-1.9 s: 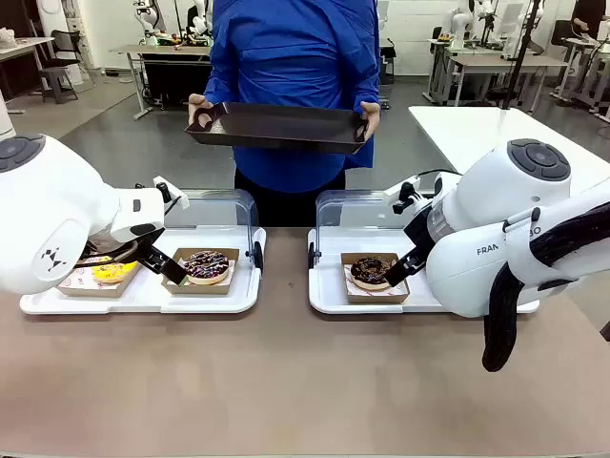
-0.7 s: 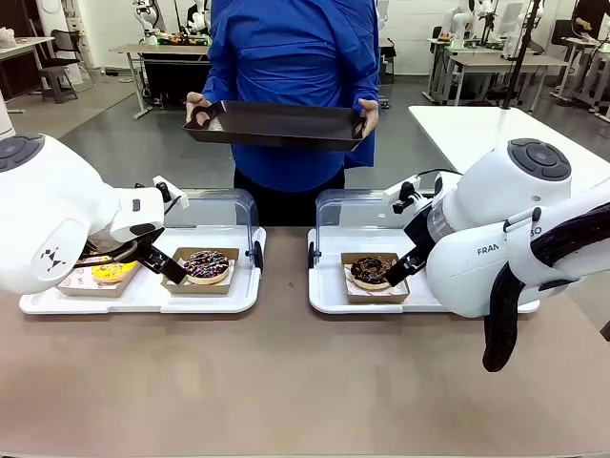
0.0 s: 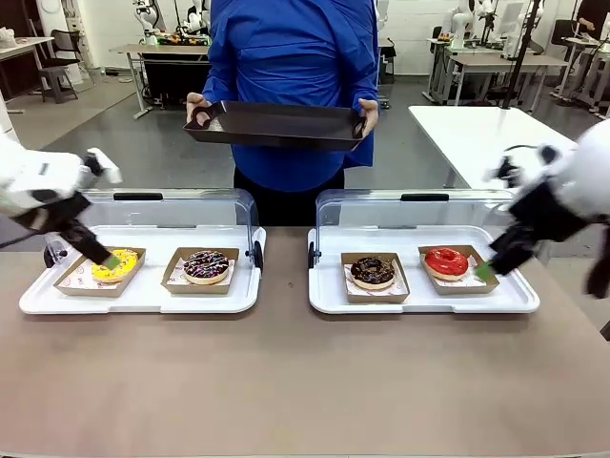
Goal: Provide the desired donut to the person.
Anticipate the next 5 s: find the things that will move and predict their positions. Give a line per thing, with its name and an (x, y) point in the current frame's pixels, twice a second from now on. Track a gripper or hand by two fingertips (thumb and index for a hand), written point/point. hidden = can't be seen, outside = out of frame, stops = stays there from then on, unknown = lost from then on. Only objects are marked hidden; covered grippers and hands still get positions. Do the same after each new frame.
black serving tray: (274, 126) (274, 126) (273, 126) (271, 126) (270, 127) (271, 127) (269, 127) (273, 129) (296, 127) stops
hand on the left: (209, 103)/(202, 121) (209, 103)/(202, 121) (207, 104)/(200, 122) (206, 105)/(199, 123) (205, 106)/(198, 124) (205, 106)/(198, 124) (203, 106)/(194, 123) (203, 105)/(197, 122) (133, 179)/(92, 187) stops
hand on the right: (358, 100)/(362, 135) (357, 100)/(361, 135) (356, 101)/(359, 136) (352, 103)/(358, 137) (350, 104)/(358, 137) (351, 104)/(360, 138) (347, 109)/(357, 139) (349, 129)/(361, 143) (368, 125)/(380, 141) stops
robot's left gripper: (115, 266)/(93, 242) outside outside outside outside outside stops
robot's right gripper: (494, 252)/(478, 277) (550, 230)/(547, 255) (553, 211)/(551, 234) (558, 204)/(556, 228) (562, 193)/(558, 217) (562, 189)/(558, 212) stops

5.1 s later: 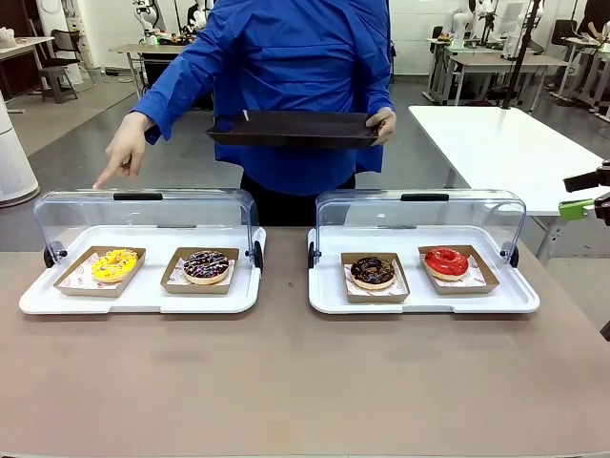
black serving tray: (294, 129) (275, 128) (271, 129) (273, 129) stops
yellow donut in cardboard box: (101, 271) (101, 271) (101, 271) (101, 271) (101, 271) (101, 271) (101, 271) (102, 271) (98, 269) (95, 267) (83, 255)
hand on the left: (132, 177)/(93, 188) (131, 173)/(94, 188) (130, 172)/(94, 188) (129, 172)/(94, 188) (129, 172)/(94, 188) (130, 173)/(94, 188) (130, 174)/(94, 188) (130, 174)/(94, 188) (130, 174)/(94, 188) (130, 174)/(94, 188) (142, 166)/(117, 178)
hand on the right: (367, 124)/(376, 141) (352, 121)/(357, 139) (347, 122)/(354, 140) (349, 122)/(356, 140) stops
robot's left gripper: outside outside outside/(21, 241) (3, 285)/(32, 250) (33, 283)/(61, 256) (62, 293)/(85, 267) (66, 297)/(87, 272) (69, 295)/(85, 275) (71, 295)/(80, 283) (74, 289)/(75, 289) (54, 289)/(55, 289)

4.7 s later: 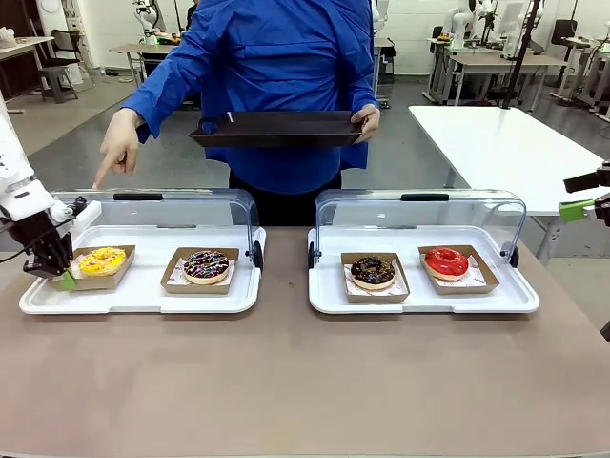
black serving tray: (275, 130) (277, 131) (278, 133) (279, 135) (282, 141) (285, 148) (284, 158) (282, 168) (279, 177) (275, 177) (274, 177)
yellow donut in cardboard box: (93, 266) (75, 247) (57, 227) (39, 208) (40, 208) (40, 208) (50, 200) (62, 190) (92, 179) (196, 164) (240, 160)
hand on the left: (130, 174)/(94, 188) (151, 161)/(132, 171) (172, 149)/(169, 154) (193, 136)/(207, 136) (203, 133)/(206, 145) (212, 130)/(204, 153) (209, 137)/(201, 161) (203, 145)/(197, 168) (198, 152)/(193, 175) (194, 154)/(189, 177) (192, 154)/(188, 177)
hand on the right: (352, 120)/(358, 139) (352, 122)/(360, 140) (353, 123)/(362, 141) (354, 125)/(364, 141) (358, 129)/(367, 146) (362, 133)/(369, 151) (364, 139)/(371, 160) (364, 145)/(372, 170) (365, 150)/(372, 179) stops
robot's left gripper: (71, 287)/(71, 287) (39, 301)/(39, 301) (16, 271)/(16, 270) outside outside outside outside outside (55, 193)/(55, 193) (190, 161)/(190, 161) (230, 172)/(230, 172)

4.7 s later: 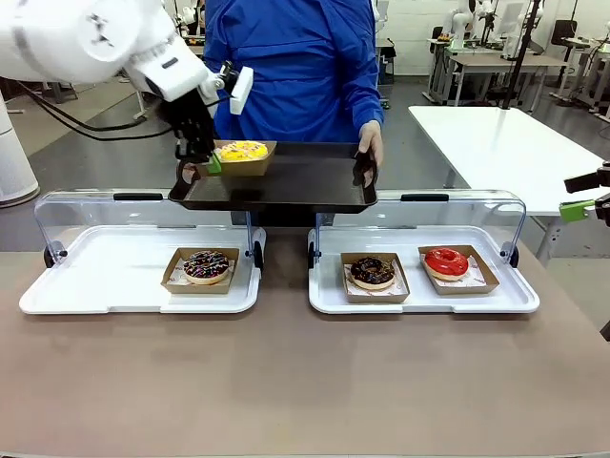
black serving tray: (274, 177) (274, 177) (274, 176) (276, 171) (286, 150) (278, 135) (274, 133) (271, 134) (271, 135) (267, 135) (252, 132)
yellow donut in cardboard box: (237, 157) (241, 162) (245, 167) (249, 167) (255, 149) (251, 130) (250, 128) (250, 129) (250, 129) (247, 129) (232, 126)
hand on the left: (193, 155)/(188, 177) (192, 154)/(188, 177) (192, 153)/(188, 176) (194, 149)/(191, 171) (207, 131)/(205, 151) (209, 123)/(204, 136) (210, 123)/(202, 133) (210, 125)/(201, 133) (210, 124)/(201, 133) (208, 123)/(198, 132) (194, 119)/(184, 128)
hand on the right: (362, 151)/(368, 179) (363, 150)/(368, 178) (364, 149)/(369, 177) (366, 145)/(370, 173) (375, 130)/(376, 155) (358, 127)/(363, 143) (351, 128)/(357, 142) (348, 129)/(354, 143) (349, 128)/(353, 144) (358, 132)/(362, 149) (396, 153)/(411, 167)
robot's left gripper: (216, 169)/(216, 169) (232, 177)/(233, 174) (224, 182)/(228, 168) (213, 186)/(221, 162) (208, 187)/(219, 159) (208, 187)/(219, 159) (208, 187)/(219, 159) (95, 177)/(114, 156) (16, 212)/(34, 187) (20, 213)/(24, 188) (28, 211)/(31, 186)

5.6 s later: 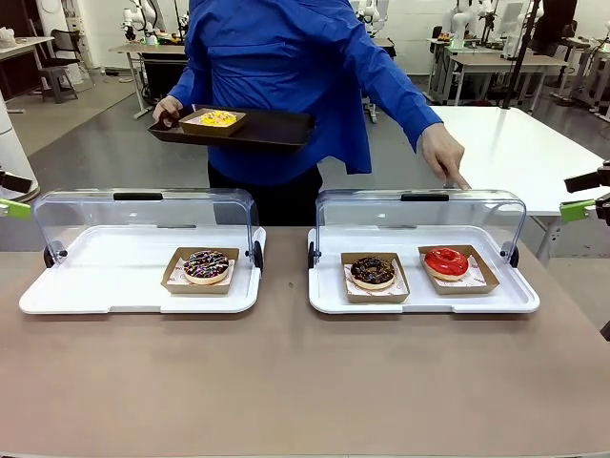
black serving tray: (233, 129) (242, 129) (252, 129) (258, 129) (259, 129) (262, 129) (263, 128) (264, 128) (264, 129) (266, 133) (264, 150)
yellow donut in cardboard box: (213, 122) (223, 123) (232, 123) (238, 123) (239, 124) (241, 124) (243, 123) (244, 124) (244, 124) (245, 128) (241, 144)
red donut in cardboard box: (457, 269) (457, 269) (457, 269) (457, 269) (457, 269) (457, 269) (461, 264) (484, 246) (507, 228) (536, 208) (509, 214)
hand on the left: (177, 114)/(168, 124) (186, 116)/(176, 125) (194, 117)/(185, 127) (199, 117)/(191, 127) (201, 117)/(192, 127) (203, 116)/(195, 127) (205, 116)/(196, 126) (205, 116)/(197, 126) (206, 116)/(197, 126) (206, 119)/(197, 130) (180, 131)/(186, 147)
hand on the right: (443, 178)/(469, 188) (444, 177)/(467, 188) (445, 175)/(465, 188) (445, 175)/(466, 188) (445, 175)/(467, 188) (445, 175)/(468, 188) (445, 175)/(469, 188) (443, 175)/(469, 188) (441, 175)/(469, 188) (349, 119)/(346, 145) (353, 139)/(352, 158)
robot's right gripper: (566, 188)/(561, 213) (508, 200)/(511, 237) (485, 261)/(498, 299) (473, 265)/(482, 301) (479, 270)/(485, 289) (480, 276)/(486, 294) (483, 291)/(483, 291) (500, 284)/(500, 285) (548, 255)/(548, 256) (589, 240)/(590, 241) (560, 244)/(560, 245)

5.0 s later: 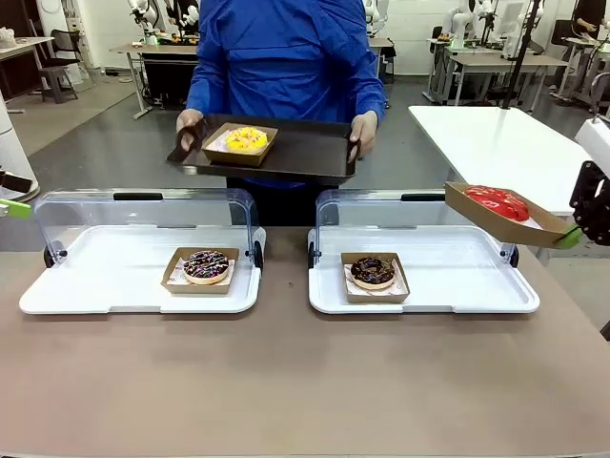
black serving tray: (264, 150) (268, 163) (272, 177) (273, 179) (274, 178) (274, 172) (274, 156) (391, 148) (479, 160) (505, 170) (516, 172)
yellow donut in cardboard box: (241, 144) (243, 158) (245, 173) (245, 176) (246, 176) (247, 169) (249, 153) (383, 146) (485, 162) (513, 172) (523, 174)
red donut in cardboard box: (509, 214) (441, 182) (373, 150) (320, 151) (321, 173) (321, 171) (320, 156) (410, 136) (474, 146) (492, 154) (500, 156)
hand on the left: (180, 131)/(186, 147) (184, 143)/(186, 162) (187, 155)/(186, 177) (189, 157)/(186, 180) (191, 156)/(187, 179) (193, 150)/(189, 171) (198, 135)/(193, 154) (322, 148)/(324, 160) (476, 175)/(467, 182) (508, 181)/(506, 190) (515, 182)/(518, 193)
hand on the right: (353, 139)/(352, 158) (359, 146)/(358, 169) (365, 153)/(365, 179) (366, 156)/(367, 181) (366, 161)/(368, 181) (366, 153)/(367, 174) (365, 134)/(364, 156) (392, 114)/(398, 129) (443, 131)/(454, 135) (460, 142)/(468, 141) (468, 142)/(476, 139)
robot's right gripper: (560, 244)/(560, 245) (542, 242)/(543, 243) (429, 183)/(430, 184) (345, 168)/(345, 169) (342, 178)/(345, 200) (347, 162)/(351, 192) (348, 154)/(355, 184) (350, 156)/(359, 184) (368, 155)/(382, 182) (547, 186)/(575, 216) (590, 210)/(596, 239)

